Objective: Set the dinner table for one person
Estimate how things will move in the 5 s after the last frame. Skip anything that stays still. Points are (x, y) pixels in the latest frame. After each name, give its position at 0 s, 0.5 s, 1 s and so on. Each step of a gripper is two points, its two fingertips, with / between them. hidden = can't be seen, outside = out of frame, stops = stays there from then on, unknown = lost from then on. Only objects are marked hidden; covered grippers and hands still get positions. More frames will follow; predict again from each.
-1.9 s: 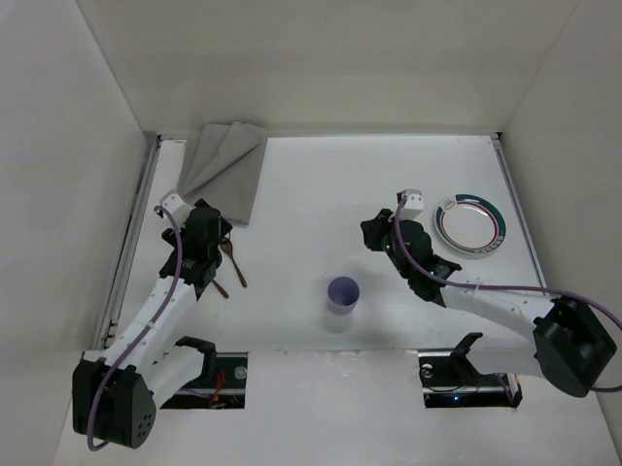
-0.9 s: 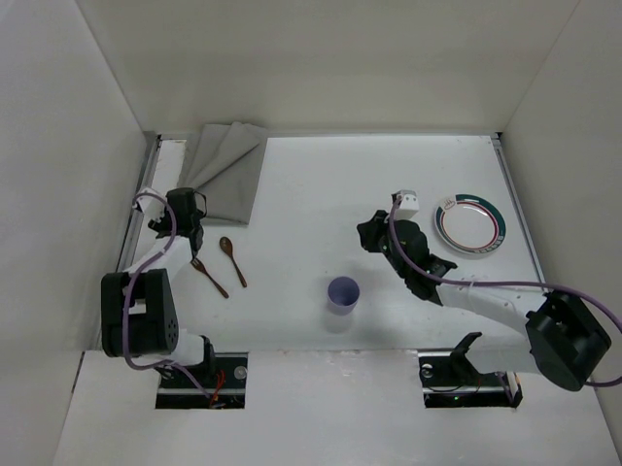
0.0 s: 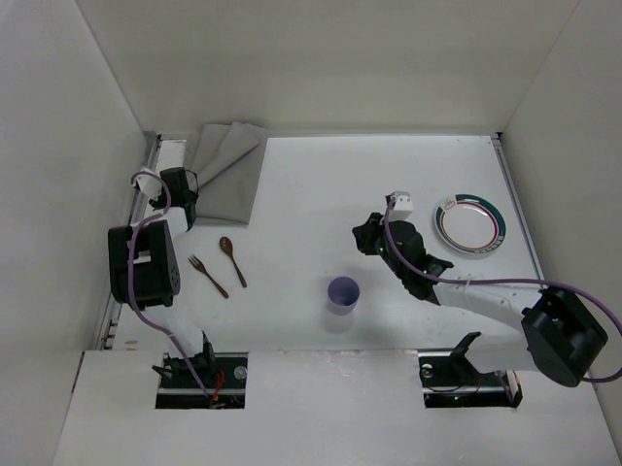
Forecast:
grey cloth placemat: (223, 175) (234, 171) (246, 168) (265, 166) (272, 180) (271, 187) (271, 187) (271, 187) (271, 187) (270, 187) (307, 204)
left gripper: (191, 213)/(195, 217) (211, 210)/(215, 213) (231, 207)/(235, 210) (275, 185)/(278, 188) (273, 209)/(277, 213) (237, 194)/(261, 217) (197, 212)/(233, 222) (171, 216)/(208, 214) (177, 217)/(214, 218) (219, 198)/(248, 209) (249, 205)/(262, 217)
right gripper: (353, 229)/(375, 213) (352, 229)/(375, 213) (352, 229)/(374, 213) (354, 225)/(377, 209) (353, 223)/(375, 208) (322, 216)/(333, 196) (270, 250)/(248, 225) (263, 244)/(232, 225) (255, 230)/(246, 224) (289, 204)/(285, 200) (370, 198)/(371, 192)

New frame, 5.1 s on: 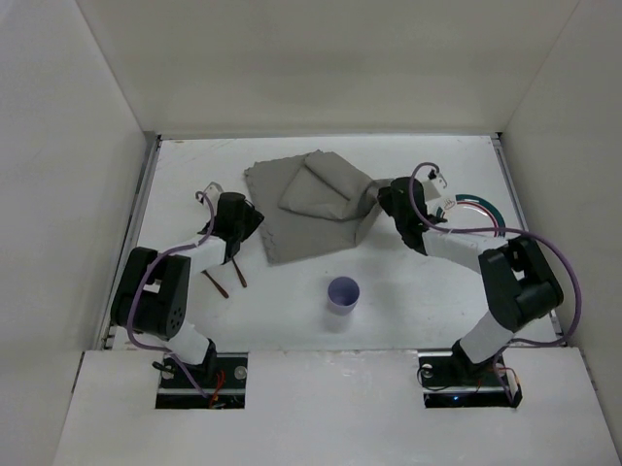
grey cloth placemat: (311, 206) (319, 207) (319, 207) (319, 207) (325, 203) (335, 197) (331, 197) (328, 197) (328, 197) (329, 196) (331, 202)
left gripper: (252, 207)/(263, 218) (265, 212)/(270, 217) (266, 213)/(271, 217) (267, 213)/(271, 217) (267, 215)/(271, 220) (266, 215)/(270, 219) (262, 211)/(266, 215) (259, 207)/(263, 212) (278, 229)/(282, 236) (280, 239)/(283, 244) (274, 249)/(276, 253)
right gripper: (379, 197)/(381, 191) (386, 180)/(410, 151) (318, 221)/(301, 188) (305, 219)/(284, 199) (328, 172)/(327, 168) (382, 151)/(387, 144) (386, 195)/(396, 180) (391, 239)/(406, 216) (395, 236)/(403, 226) (397, 237)/(401, 232) (400, 244)/(404, 241)

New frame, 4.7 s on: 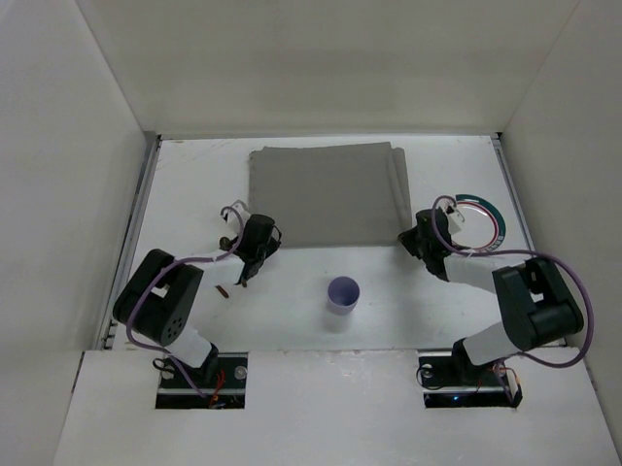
grey cloth placemat: (329, 195) (332, 208) (333, 214) stops
white plate with green rim: (469, 224) (469, 224) (469, 224) (469, 224) (470, 220) (459, 210) (365, 180) (326, 212) stops
left gripper: (277, 240)/(280, 244) (271, 256)/(274, 260) (271, 249)/(280, 257) (276, 227)/(295, 241) (272, 222)/(296, 238) (263, 220)/(288, 234) (240, 220)/(268, 227) (239, 220)/(267, 229) (240, 222)/(268, 231) (245, 225)/(271, 235) (251, 226)/(276, 237)
right gripper: (398, 238)/(401, 234) (402, 250)/(406, 246) (422, 250)/(428, 247) (451, 244)/(462, 241) (468, 240)/(476, 238) (470, 234)/(475, 231) (391, 196)/(396, 193) (351, 216)/(363, 206) (354, 216)/(380, 193) (365, 240)/(380, 213) (350, 285)/(348, 261)

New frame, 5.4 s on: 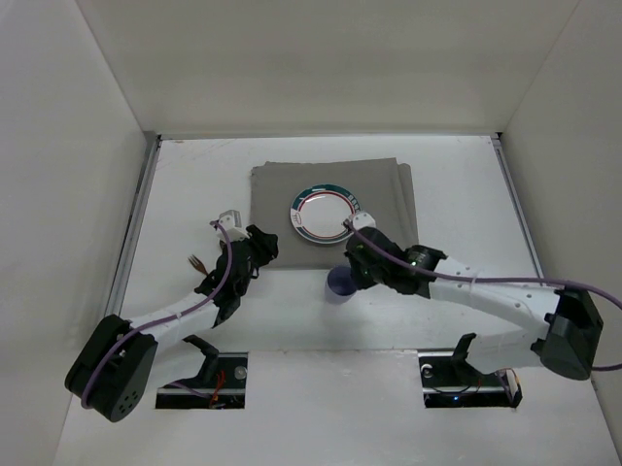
purple cup: (341, 284) (376, 163) (382, 167) (380, 175) stops
wooden spoon: hidden hidden hidden hidden hidden (232, 260) (232, 260) (232, 260) (232, 260) (234, 259) (293, 243)
left gripper: (253, 225)/(277, 236) (252, 224)/(276, 236) (251, 224)/(275, 235) (250, 225)/(274, 235) (248, 231)/(267, 241) (246, 238)/(261, 246) (240, 252)/(254, 257) (232, 266)/(247, 265) (234, 268)/(244, 267) (236, 267)/(241, 266) (292, 249)/(298, 249)
right gripper: (352, 277)/(356, 272) (387, 166)/(392, 163) (391, 164)/(395, 162) (388, 170)/(393, 168) (378, 196)/(389, 185) (369, 221)/(384, 201) (362, 238)/(383, 219) (356, 244)/(382, 226) (354, 245)/(380, 227) (355, 245)/(382, 227) (380, 245)/(398, 225)

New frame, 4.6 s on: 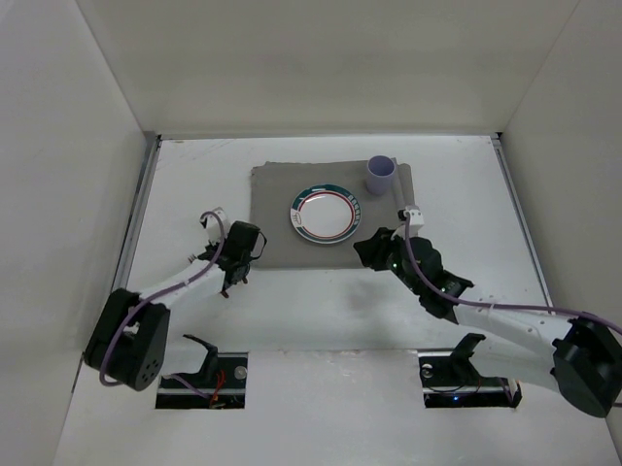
wooden spoon: (235, 257) (304, 240) (374, 222) (379, 222) stops
left gripper: (236, 265)/(241, 264) (304, 246)/(309, 245) (372, 227)/(378, 227) (370, 224)/(378, 225) (362, 222)/(373, 223) (354, 220)/(367, 221) (252, 255)/(264, 254) (212, 282)/(220, 279) (221, 275)/(227, 273) (236, 261)/(241, 260) (257, 244)/(262, 244)
right gripper: (354, 245)/(382, 228) (386, 245)/(401, 224) (417, 246)/(420, 220) (419, 248)/(421, 222) (420, 251)/(420, 225) (421, 253)/(420, 227) (387, 254)/(403, 233) (365, 251)/(395, 234) stops

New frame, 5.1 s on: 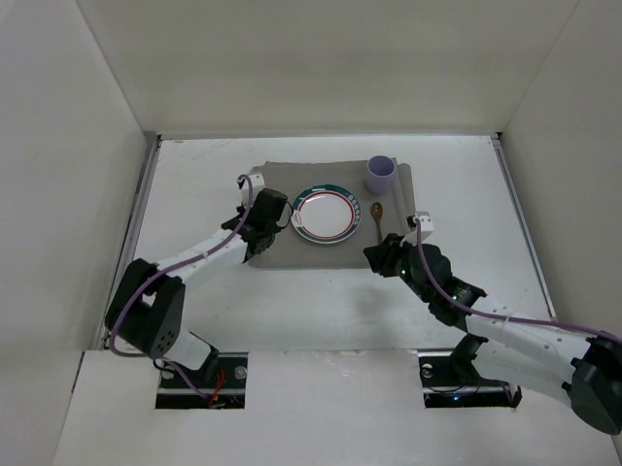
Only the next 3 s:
left gripper: (266, 238)/(271, 238) (269, 236)/(275, 236) (271, 234)/(281, 234) (239, 220)/(259, 236) (207, 211)/(236, 240) (191, 234)/(224, 257) (189, 240)/(222, 260)
right gripper: (363, 250)/(392, 234) (362, 251)/(390, 235) (361, 251)/(388, 235) (366, 247)/(395, 233) (368, 245)/(398, 232) (363, 261)/(377, 242) (374, 280)/(364, 253)

